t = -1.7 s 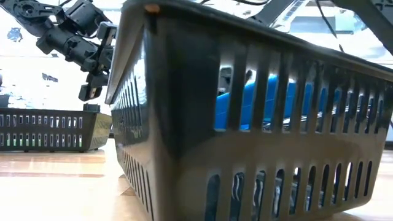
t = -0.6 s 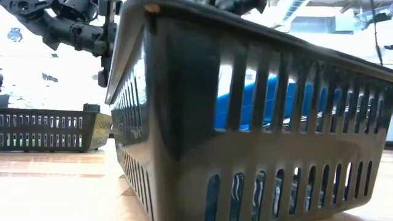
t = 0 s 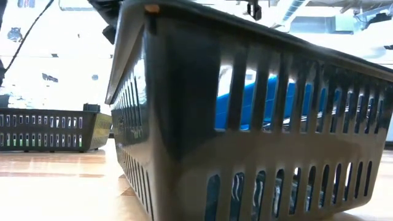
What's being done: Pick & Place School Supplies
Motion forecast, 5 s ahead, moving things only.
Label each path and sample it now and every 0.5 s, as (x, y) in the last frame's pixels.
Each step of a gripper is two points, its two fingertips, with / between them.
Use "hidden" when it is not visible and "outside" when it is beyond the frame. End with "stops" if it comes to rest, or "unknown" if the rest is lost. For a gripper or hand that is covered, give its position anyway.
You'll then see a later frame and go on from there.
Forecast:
green pen: hidden hidden hidden hidden hidden hidden hidden (49, 104) (51, 126) (52, 143) (52, 144)
left gripper: (172, 101)/(183, 86) (172, 123)/(188, 116) (172, 139)/(190, 136) (175, 145)/(189, 144) (178, 146)/(185, 146) (177, 139)/(181, 139) (156, 117)/(160, 117) (80, 103)/(85, 102) (32, 125)/(37, 124) (45, 117)/(45, 115) (81, 104)/(80, 101)

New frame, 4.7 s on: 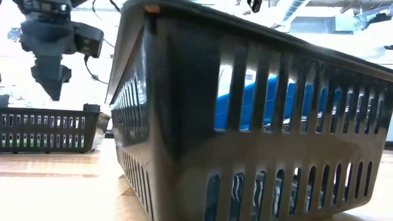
left gripper: (56, 101)/(52, 98) (98, 106)/(99, 103) (139, 111)/(146, 108) (167, 121)/(179, 118) (177, 139)/(191, 137) (173, 138)/(188, 136) (179, 139)/(194, 138) (183, 144)/(198, 143) (187, 147)/(201, 145) (192, 147)/(198, 146) (189, 144)/(193, 142)

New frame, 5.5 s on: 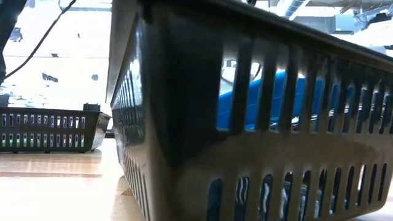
left gripper: (178, 135)/(192, 134) (184, 141)/(199, 140) (190, 147)/(203, 146) (193, 147)/(199, 146) (182, 129)/(193, 128) (187, 139)/(201, 138) (193, 147)/(205, 146) (196, 147)/(201, 146) (188, 124)/(194, 123) (173, 95)/(179, 91) (148, 56)/(154, 46)

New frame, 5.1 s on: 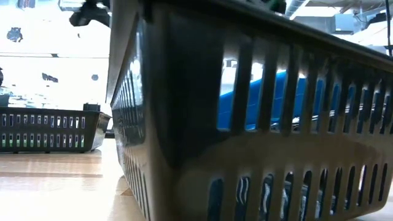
left gripper: (142, 48)/(149, 37) (135, 40)/(142, 28) (128, 33)/(136, 18) (126, 29)/(135, 14) (128, 27)/(136, 12) (130, 28)/(138, 13) (131, 28)/(139, 14) (131, 29)/(140, 14) (132, 30)/(141, 15) (133, 32)/(142, 17) (135, 34)/(143, 18)
right gripper: (187, 55)/(200, 49) (178, 76)/(192, 72) (169, 96)/(185, 95) (165, 114)/(181, 114) (163, 129)/(179, 129) (163, 139)/(179, 139) (165, 144)/(177, 144) (168, 145)/(175, 145) (167, 144)/(174, 144) (164, 143)/(174, 143) (161, 142)/(174, 142)

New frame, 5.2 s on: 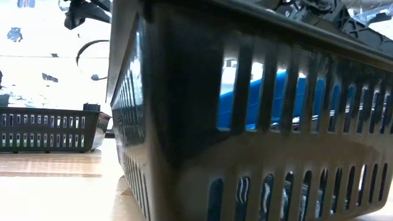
left gripper: (135, 34)/(144, 18) (135, 34)/(144, 18) (136, 33)/(145, 17) (136, 31)/(145, 15) (136, 31)/(145, 15) (136, 31)/(145, 15) (136, 31)/(145, 15) (137, 30)/(145, 14) (137, 29)/(146, 13) stops
right gripper: (160, 141)/(174, 141) (160, 145)/(174, 145) (163, 146)/(172, 146) (164, 146)/(170, 146) (165, 146)/(170, 146) (165, 146)/(172, 146) (167, 146)/(175, 146) (170, 144)/(178, 144) (170, 138)/(180, 138) (170, 132)/(182, 132) (171, 141)/(183, 141)

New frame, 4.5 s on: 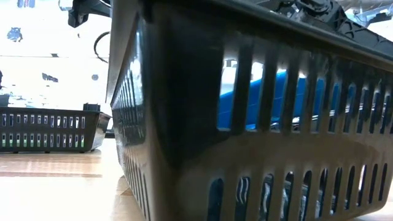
left gripper: (138, 27)/(146, 11) (138, 27)/(146, 11) (138, 27)/(146, 11) (138, 27)/(146, 11) (138, 27)/(146, 11) (138, 31)/(146, 15) (136, 40)/(144, 24) (135, 47)/(144, 29) stops
right gripper: (170, 132)/(182, 132) (171, 141)/(183, 141) (173, 146)/(182, 146) (175, 145)/(180, 145) (175, 143)/(180, 143) (172, 141)/(178, 141) (170, 143)/(178, 143) (169, 145)/(177, 145) (169, 141)/(174, 141) (168, 126)/(173, 126) (184, 114)/(189, 114)

